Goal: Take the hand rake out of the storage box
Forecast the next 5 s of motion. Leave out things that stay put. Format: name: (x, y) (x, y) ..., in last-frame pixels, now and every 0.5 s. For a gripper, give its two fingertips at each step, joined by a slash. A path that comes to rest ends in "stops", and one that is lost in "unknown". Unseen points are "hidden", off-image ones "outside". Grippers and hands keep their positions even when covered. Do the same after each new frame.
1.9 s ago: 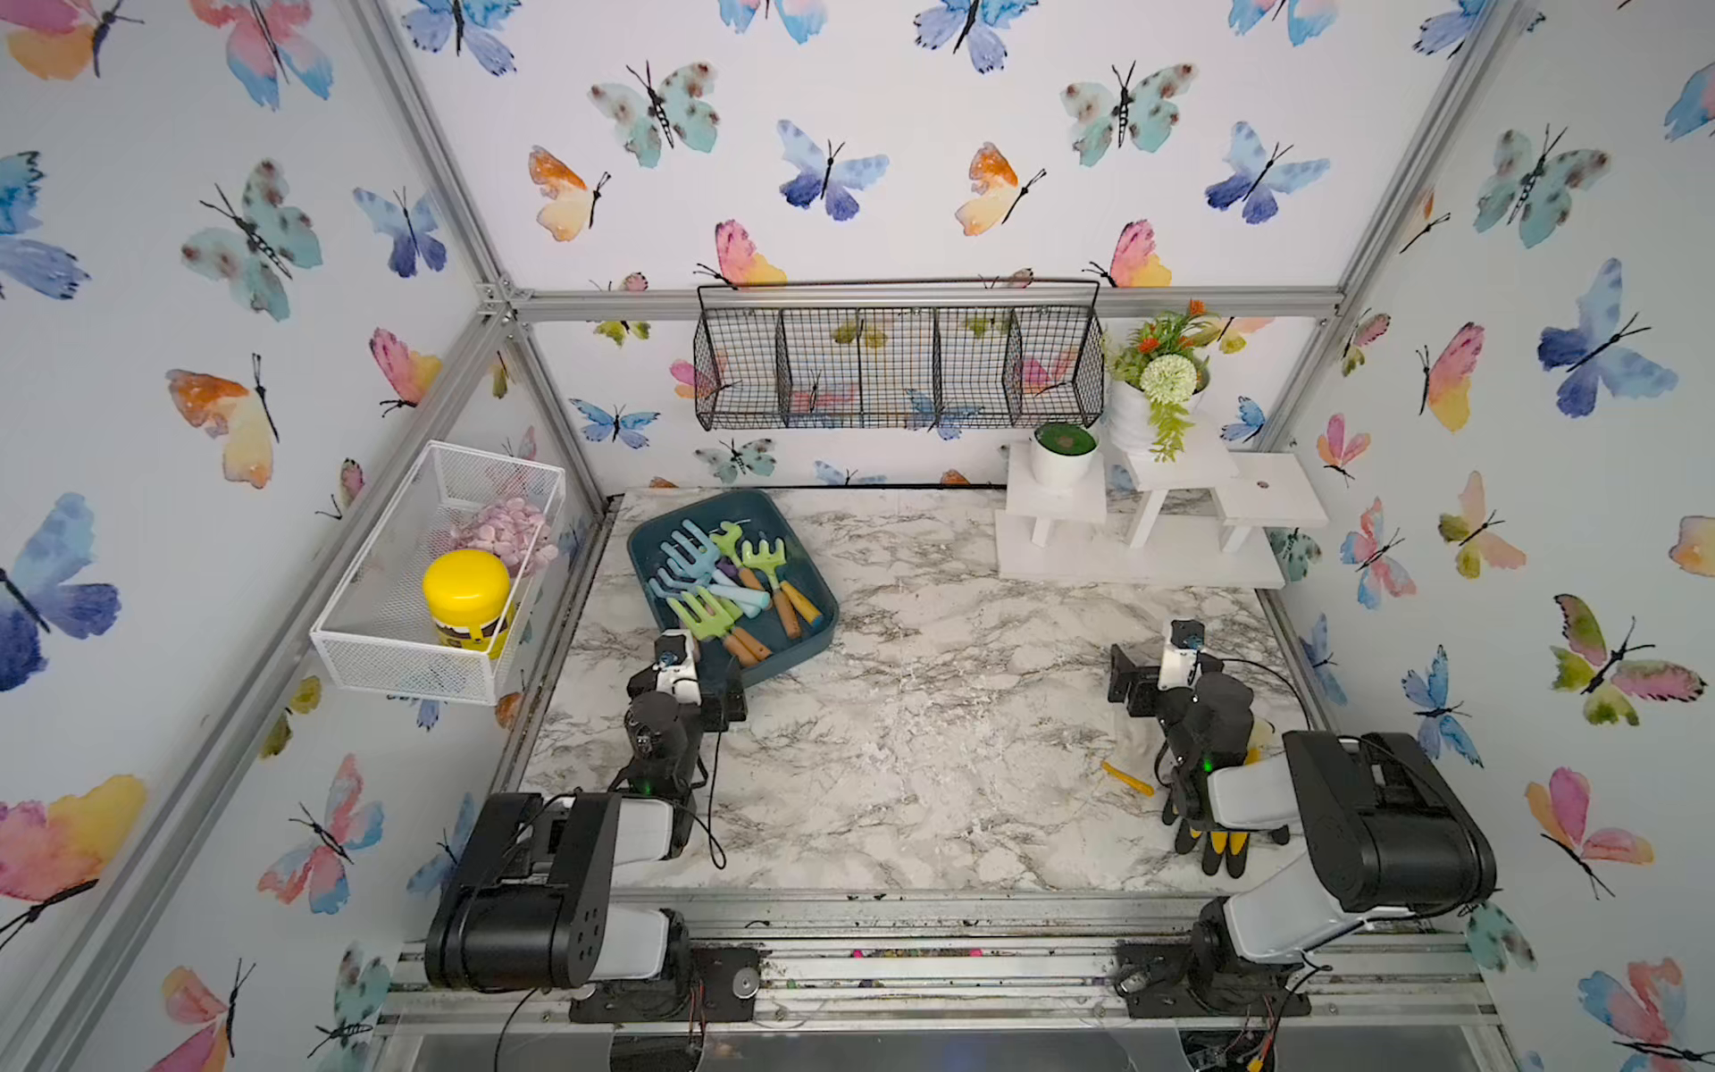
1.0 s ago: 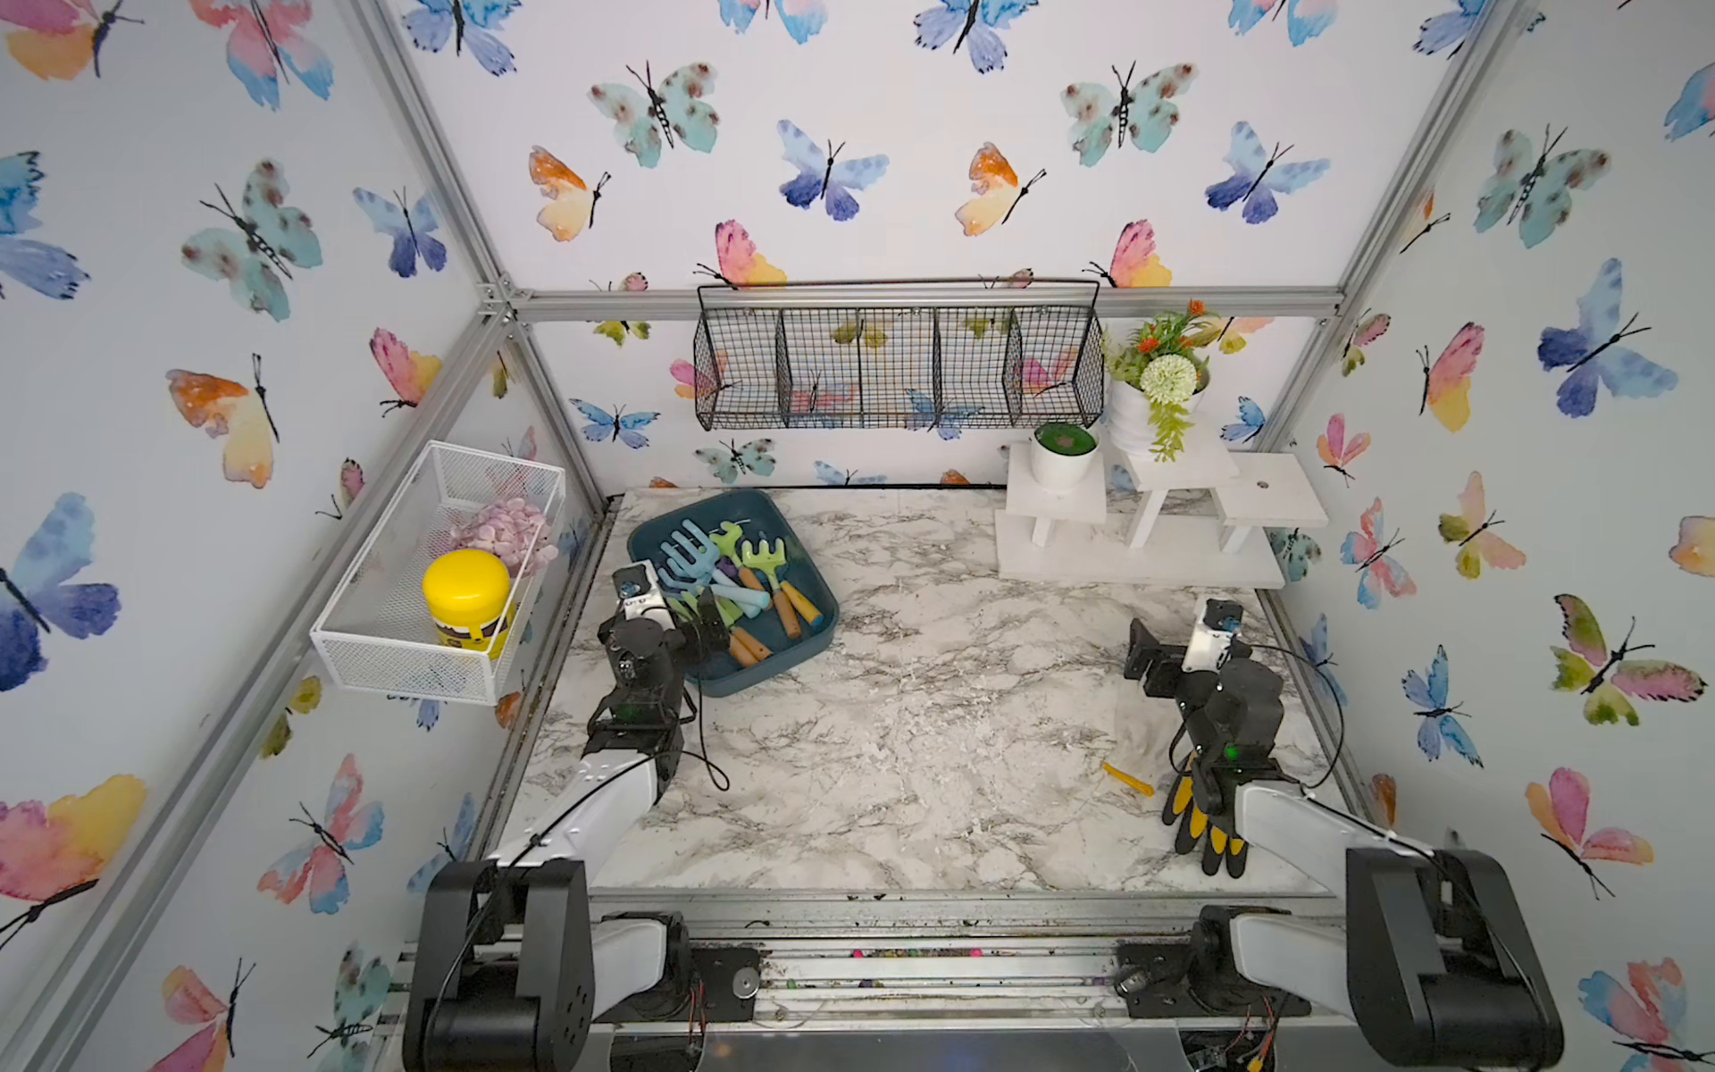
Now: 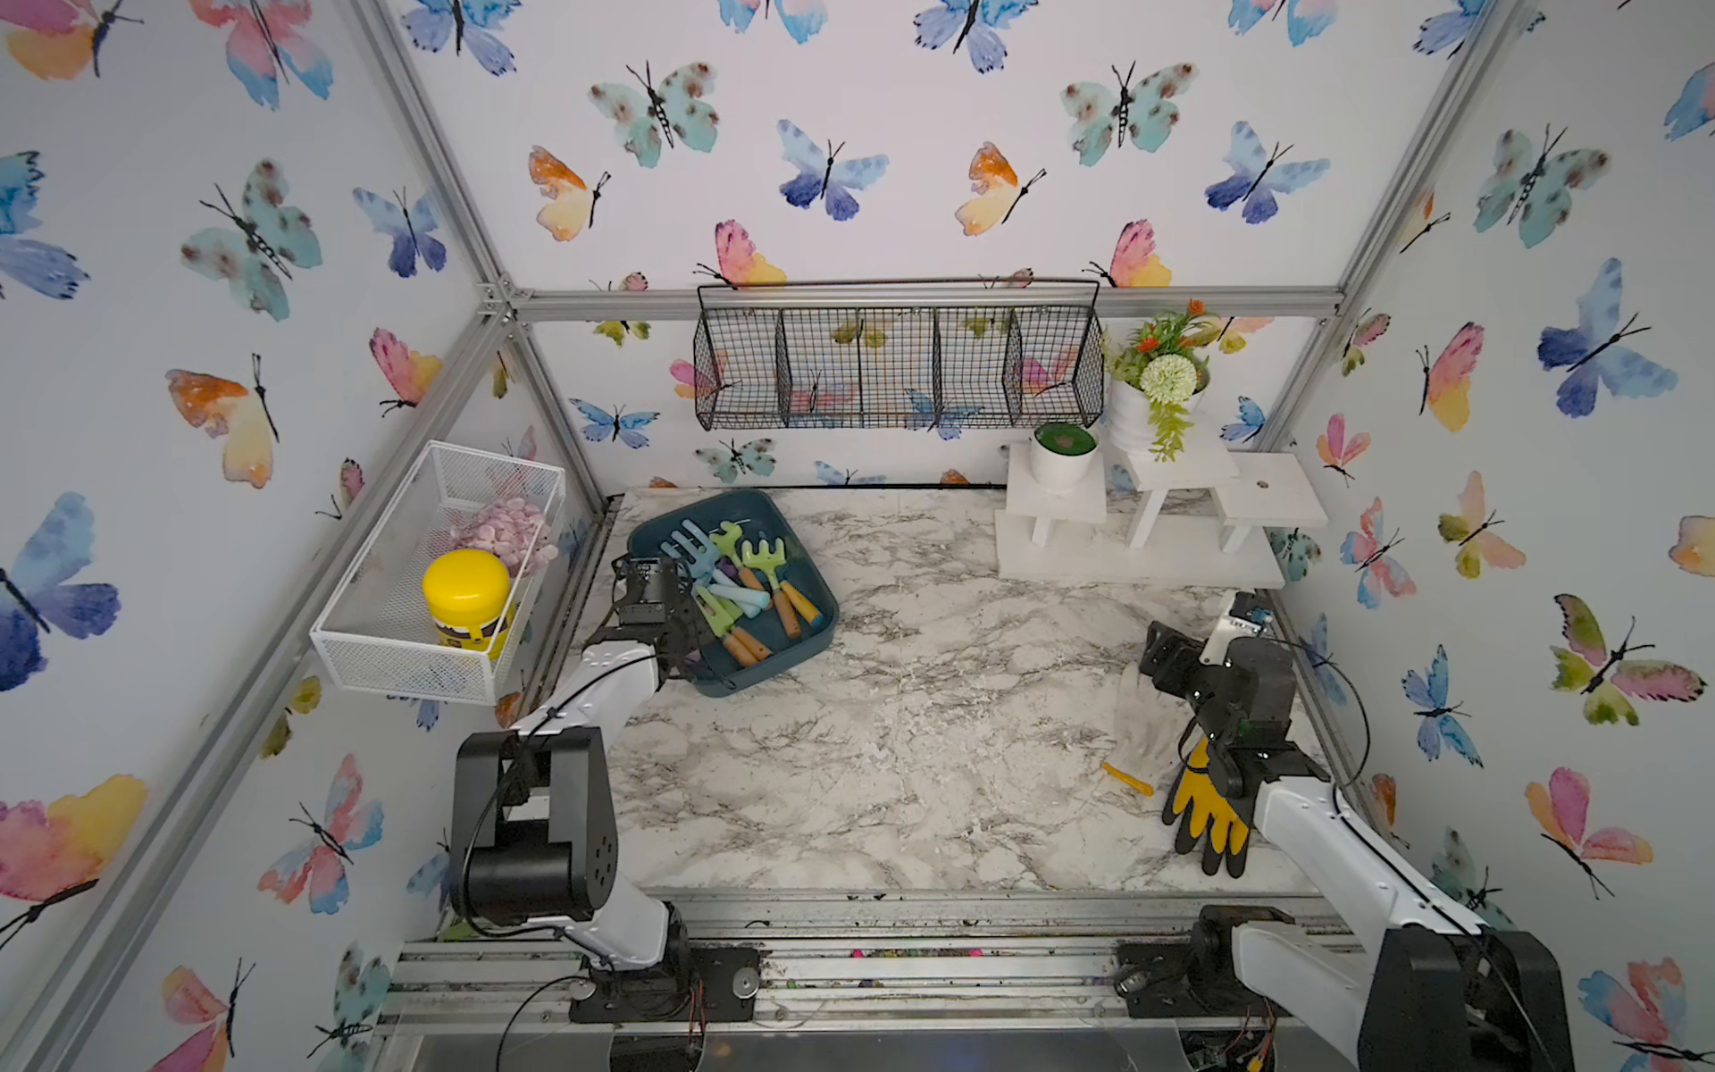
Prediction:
teal storage box: (732, 587) (732, 587) (732, 587) (767, 594) (861, 629) (893, 664) (919, 678) stops
light blue hand fork: (710, 587) (710, 587) (710, 587) (745, 591) (838, 623) (873, 655) (898, 667) stops
blue fork with pale handle: (710, 568) (710, 568) (710, 568) (747, 571) (847, 601) (885, 633) (908, 649) stops
green fork with wooden handle: (721, 624) (721, 624) (721, 624) (756, 629) (839, 664) (868, 701) (892, 716) stops
short green rake with wooden handle: (718, 635) (718, 635) (718, 635) (754, 640) (836, 678) (865, 716) (887, 732) stops
green rake with orange handle: (774, 584) (774, 584) (774, 584) (809, 591) (902, 635) (937, 677) (962, 694) stops
green rake with yellow handle: (785, 584) (785, 584) (785, 584) (820, 592) (913, 641) (948, 683) (973, 699) stops
green rake with brown handle: (737, 557) (737, 557) (737, 557) (773, 562) (874, 597) (914, 634) (938, 649) stops
purple rake with pink handle: (678, 600) (678, 600) (678, 600) (712, 606) (802, 636) (832, 666) (855, 678) stops
purple rake with pink handle: (707, 582) (707, 582) (707, 582) (743, 585) (840, 618) (876, 653) (900, 667) stops
robot's left gripper: (659, 639)/(693, 620) (664, 657)/(689, 642) (677, 655)/(682, 652) (706, 653)/(712, 650) (787, 685)/(793, 683) (817, 722)/(824, 721) (833, 725)/(840, 724) (804, 710)/(857, 707) (760, 730)/(825, 734) (772, 734)/(833, 744) (775, 732)/(834, 743)
robot's right gripper: (1157, 624)/(1206, 643) (1152, 625)/(1194, 640) (1149, 627)/(1183, 638) (1137, 626)/(1169, 635) (1121, 620)/(1151, 626) (1106, 635)/(1135, 640) (1087, 632)/(1115, 633) (1000, 629)/(1029, 619) (928, 649)/(952, 633) (901, 676)/(924, 657) (904, 684)/(918, 673)

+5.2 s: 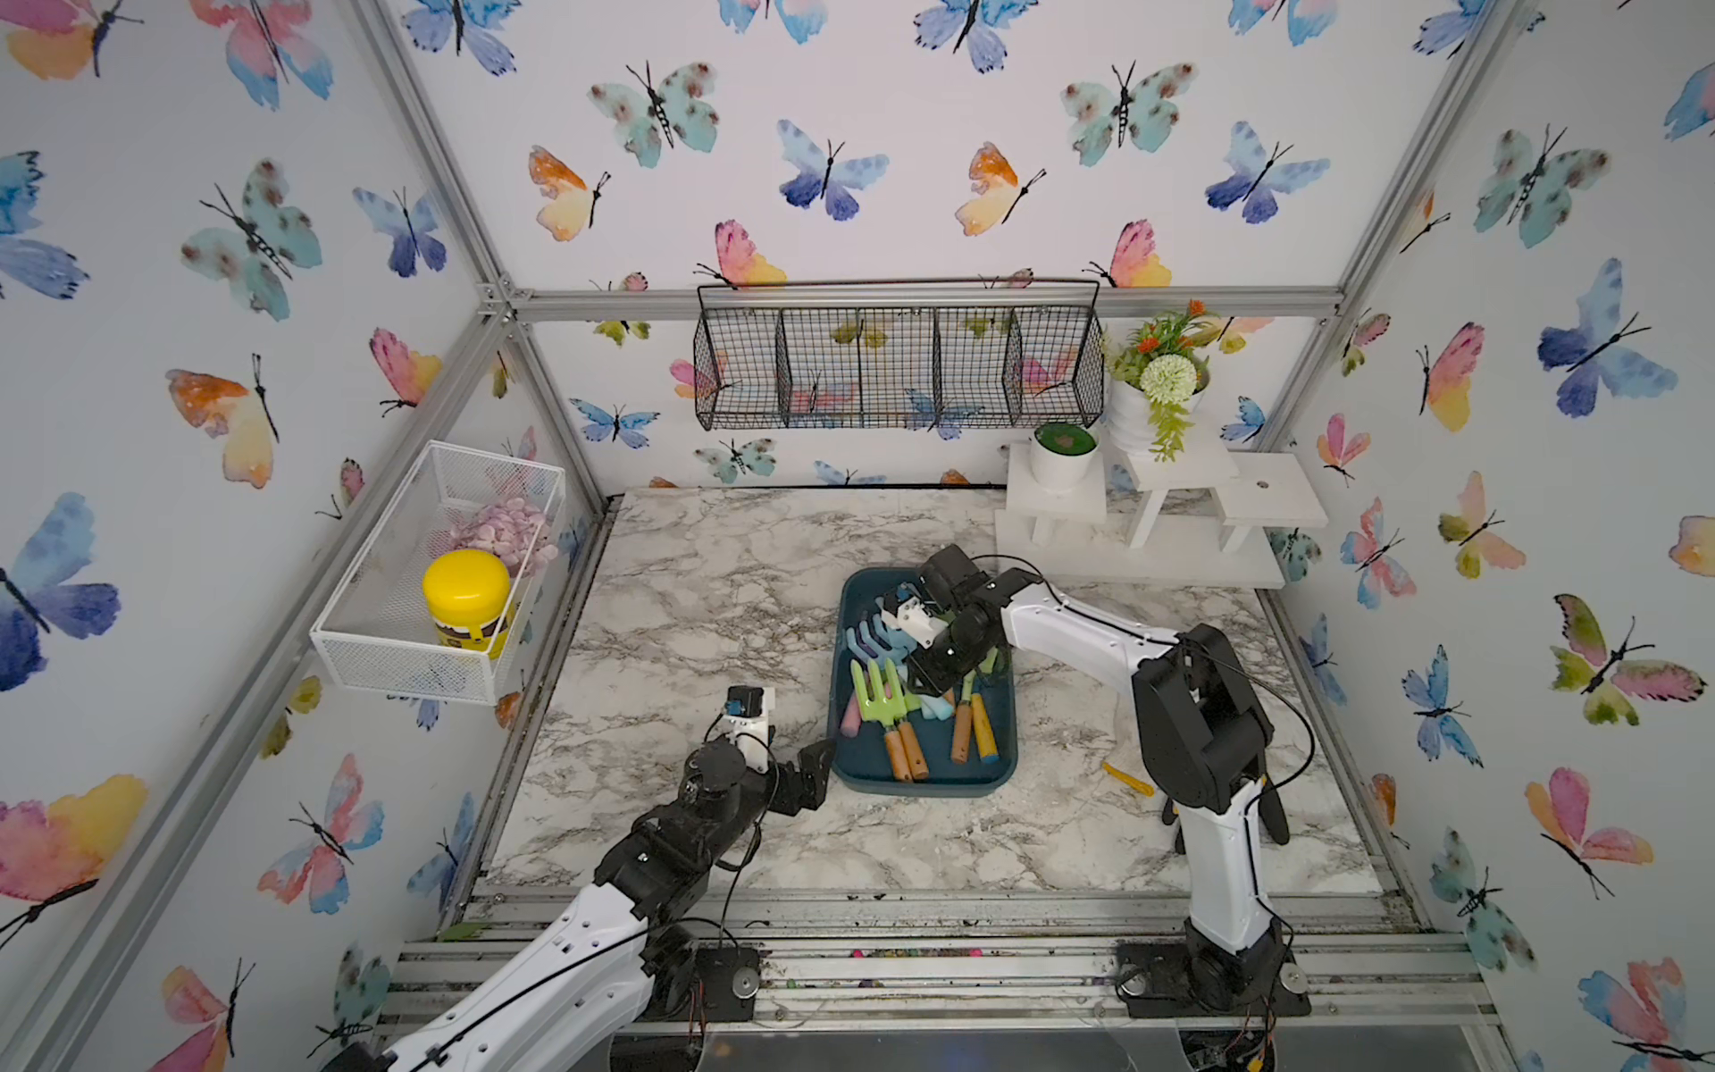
light blue hand fork: (903, 670) (903, 670) (904, 653) (919, 611) (962, 584) (1024, 594) (1048, 617) (1028, 639) (1026, 647) (1022, 647) (1010, 643)
robot's right gripper: (906, 683)/(916, 675) (909, 693)/(922, 683) (912, 689)/(924, 681) (932, 660)/(945, 653) (970, 633)/(986, 629) (1049, 645)/(1066, 644) (1054, 664)/(1070, 664) (1027, 654)/(1041, 653) (1020, 666)/(1034, 665) (1007, 666)/(1021, 665) (1003, 664)/(1017, 664)

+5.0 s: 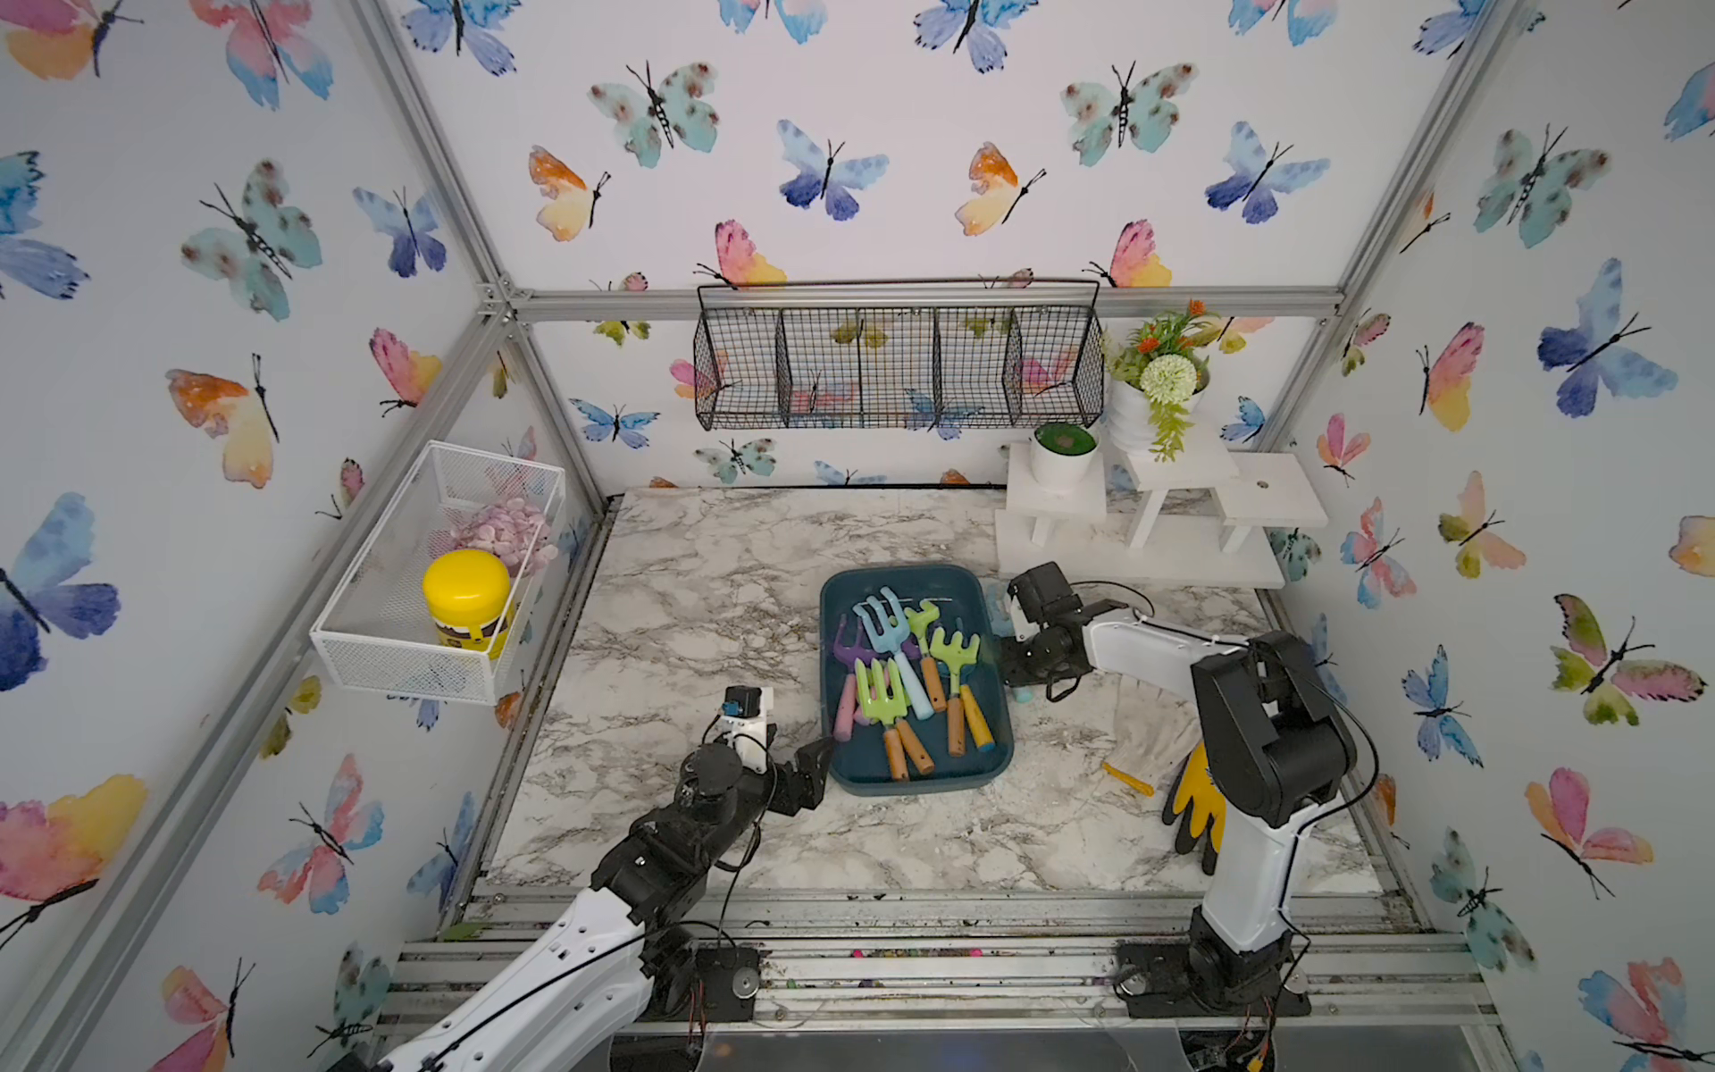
green fork with wooden handle: (895, 716) (895, 716) (895, 716) (895, 716) (895, 716) (895, 716) (896, 716) (898, 713) (894, 692) (856, 651) (805, 619)
robot's left gripper: (776, 730)/(833, 742) (776, 730)/(833, 742) (779, 735)/(836, 745) (833, 711)/(880, 714) (861, 736)/(898, 736) (874, 739)/(910, 739) (877, 736)/(897, 736) (876, 732)/(894, 733) (885, 702)/(903, 705) (850, 645)/(868, 646) (792, 616)/(809, 616)
robot's right gripper: (1003, 664)/(1017, 664) (1001, 667)/(1022, 667) (1013, 656)/(1061, 658) (1055, 671)/(1103, 674) (1082, 665)/(1134, 671) (1082, 663)/(1133, 669) (1082, 663)/(1132, 669) (1077, 663)/(1125, 668) (1068, 671)/(1115, 673) stops

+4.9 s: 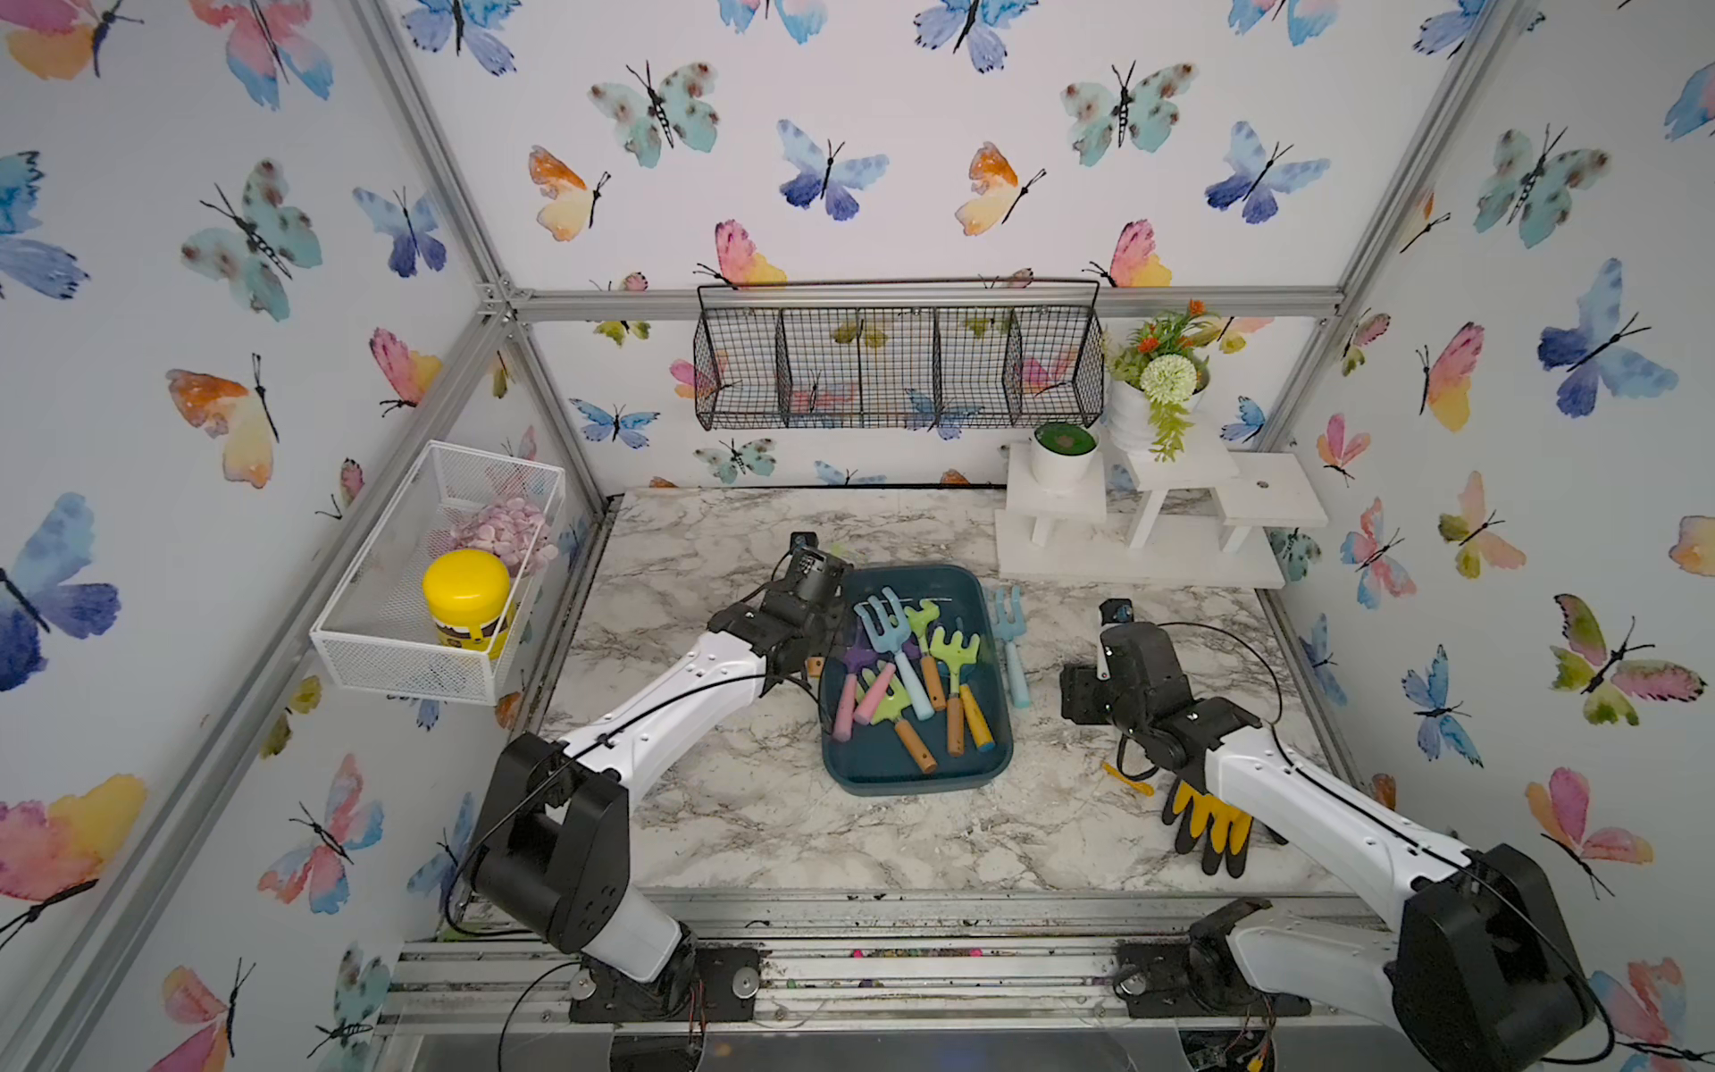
green fork with wooden handle: (815, 622) (766, 606) (777, 608) stops
robot's left gripper: (807, 621)/(824, 621) (756, 610)/(773, 610) (770, 614)/(786, 614) (775, 609)/(790, 610) (779, 618)/(794, 618) (758, 619)/(814, 620) (784, 589)/(844, 593) (859, 648)/(903, 644) (896, 663)/(931, 658) (901, 683)/(929, 678) (900, 683)/(928, 679)
robot's right gripper: (1062, 674)/(1107, 675) (1043, 659)/(1091, 656) (1038, 643)/(1086, 636) (1038, 642)/(1086, 635) (1038, 643)/(1086, 635) (1038, 647)/(1087, 640) (1044, 660)/(1091, 653) (1063, 661)/(1111, 658) (1076, 656)/(1123, 656) (1073, 683)/(1117, 682) (1071, 683)/(1116, 683)

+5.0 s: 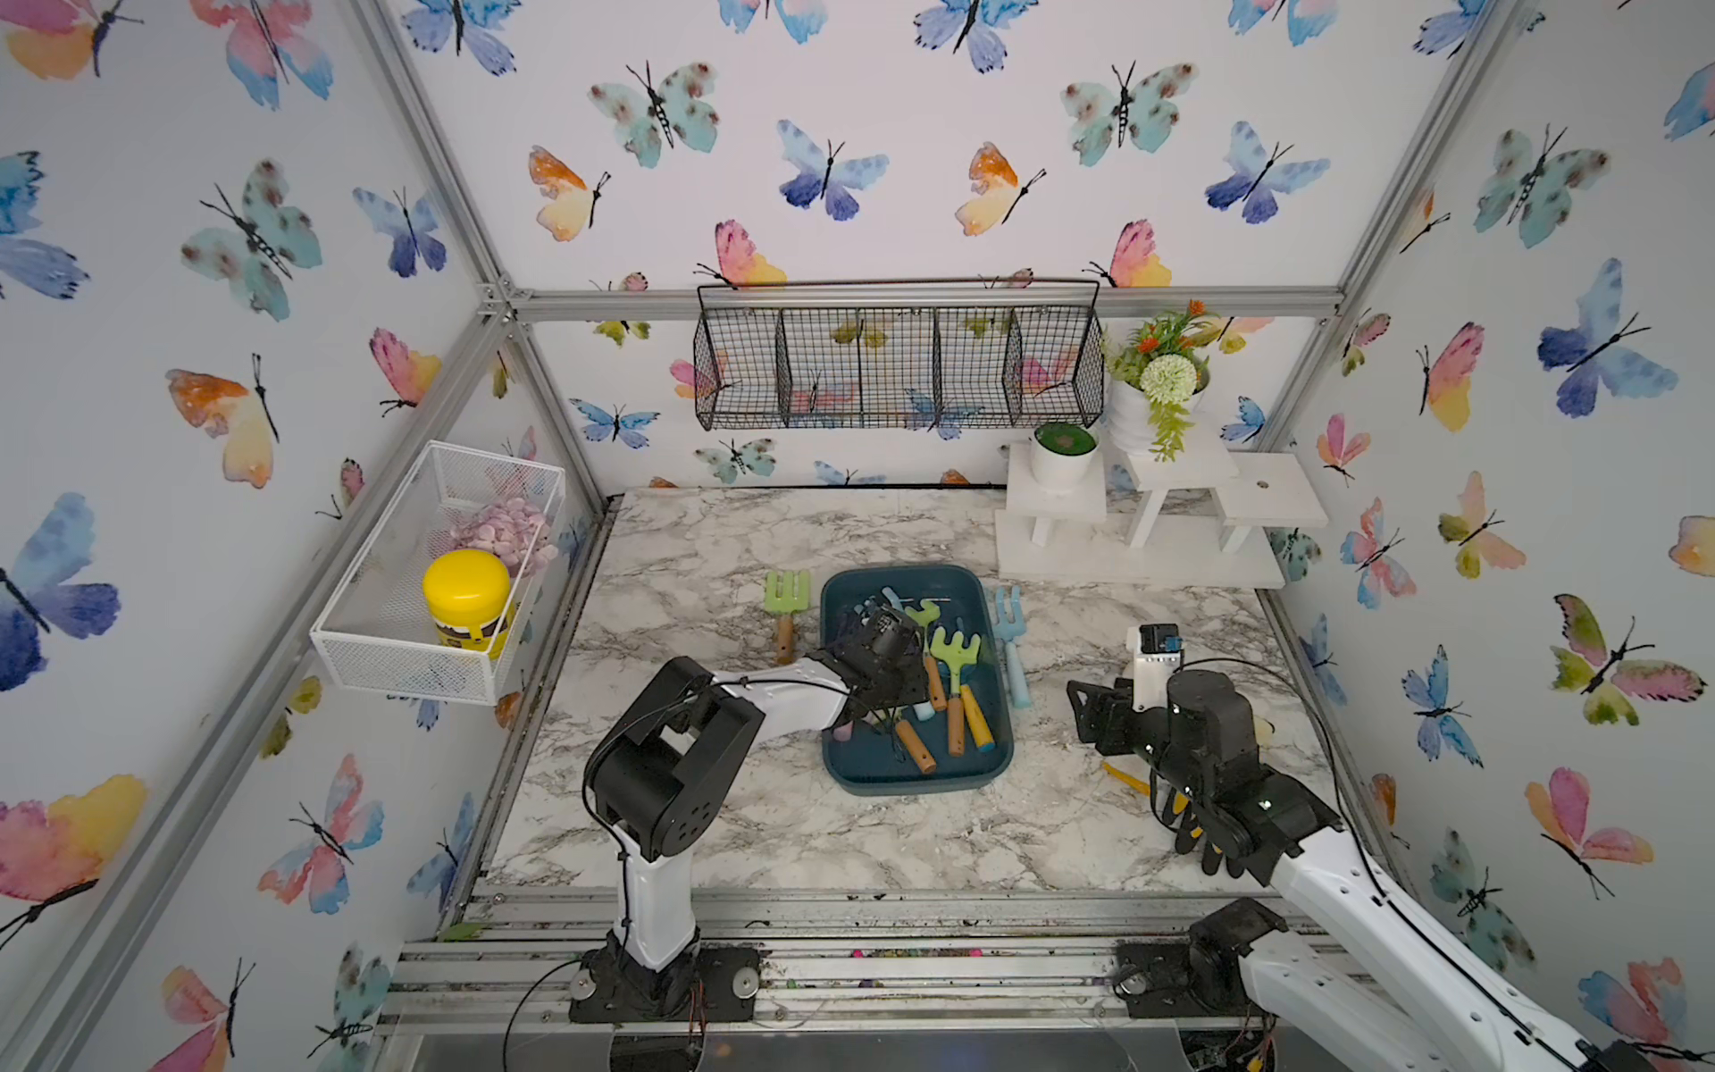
blue fork with pale handle: (900, 651) (908, 650) (913, 644) (902, 619) (855, 598) (788, 599) (744, 605) stops
robot's left gripper: (900, 683)/(928, 679) (910, 673)/(927, 670) (907, 673)/(923, 671) (897, 646)/(914, 645) (836, 627)/(853, 627) (772, 618)/(789, 619) (747, 631)/(763, 633) (721, 631)/(736, 631) (729, 632)/(744, 633) (721, 628)/(757, 631) (714, 626)/(776, 632)
robot's right gripper: (1071, 683)/(1116, 683) (1071, 684)/(1115, 683) (1066, 688)/(1108, 686) (1065, 694)/(1106, 692) (1058, 697)/(1104, 693) (1041, 708)/(1092, 700) (1031, 719)/(1079, 708) (1026, 724)/(1071, 712) stops

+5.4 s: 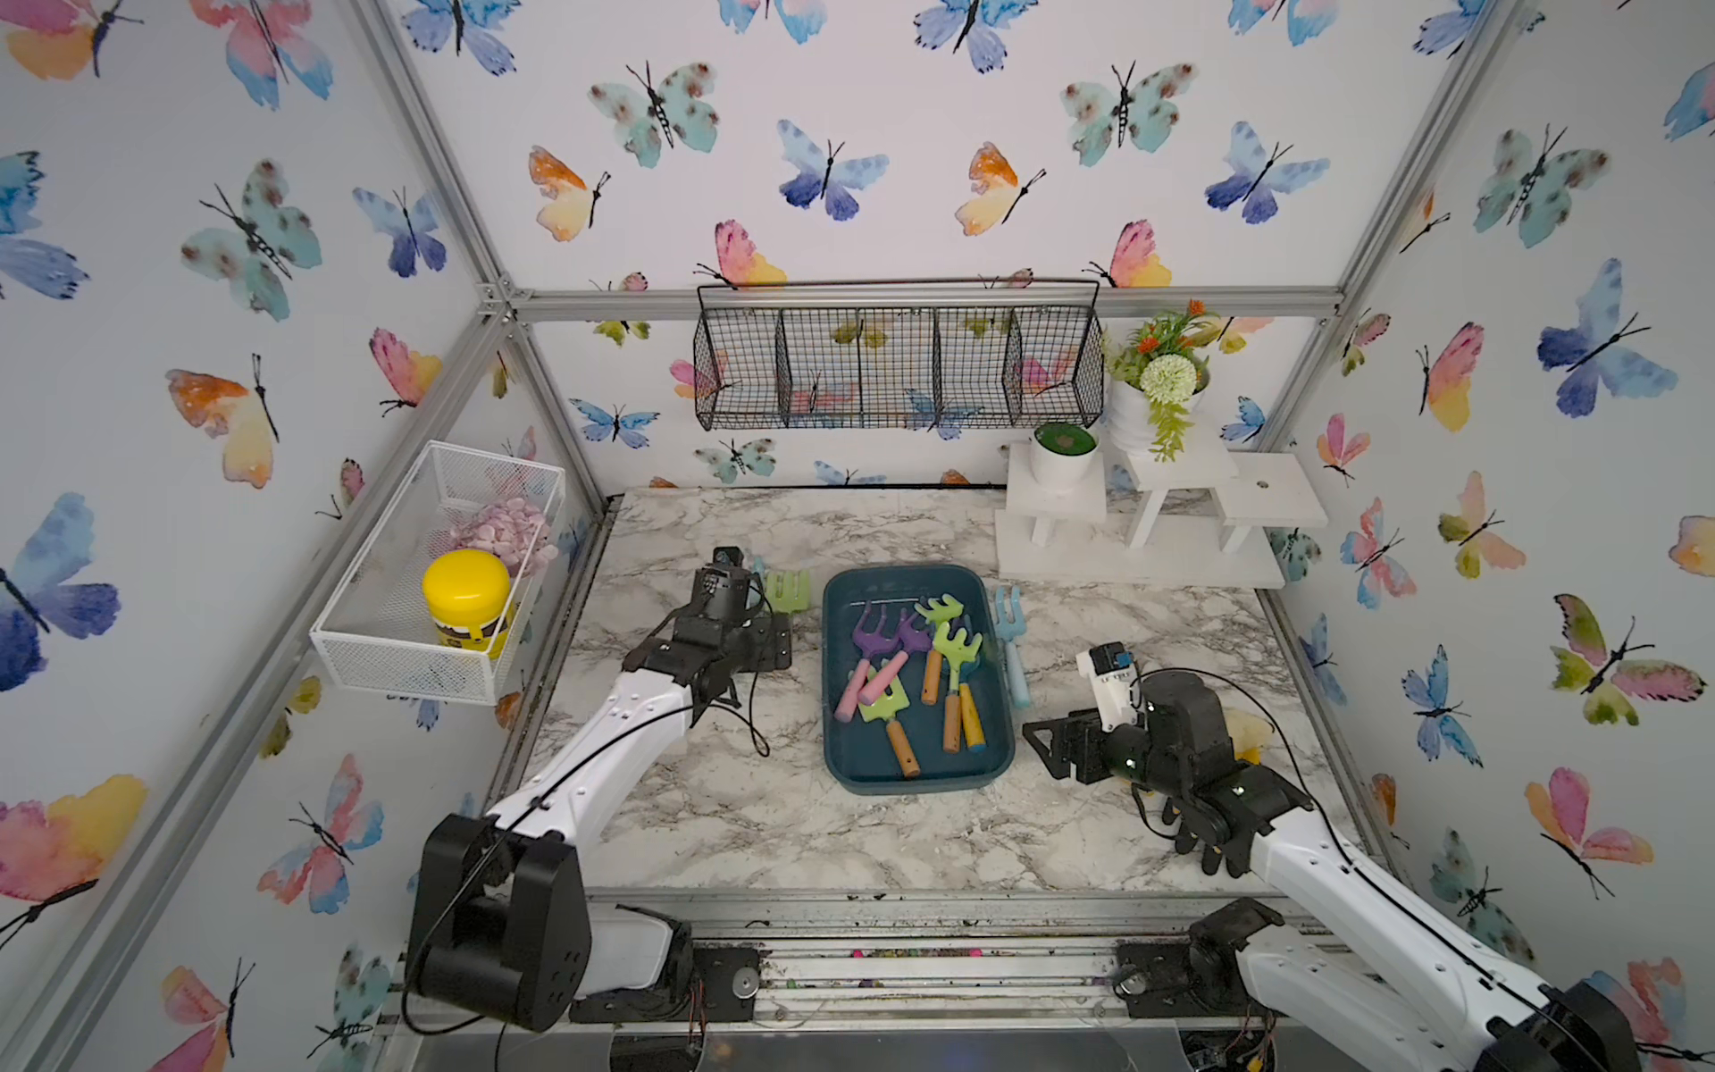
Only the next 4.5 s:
robot's left gripper: (724, 635)/(786, 634) (835, 647)/(884, 660) (888, 661)/(930, 676) (838, 684)/(887, 699) (800, 704)/(855, 723) (794, 719)/(848, 739) stops
robot's right gripper: (1024, 727)/(1067, 716) (1029, 725)/(1070, 715) (1035, 721)/(1068, 714) (1007, 704)/(1035, 699) (947, 693)/(978, 686) (936, 698)/(965, 693) (926, 697)/(953, 693) (924, 704)/(946, 700) (934, 703)/(952, 699) (943, 676)/(960, 673)

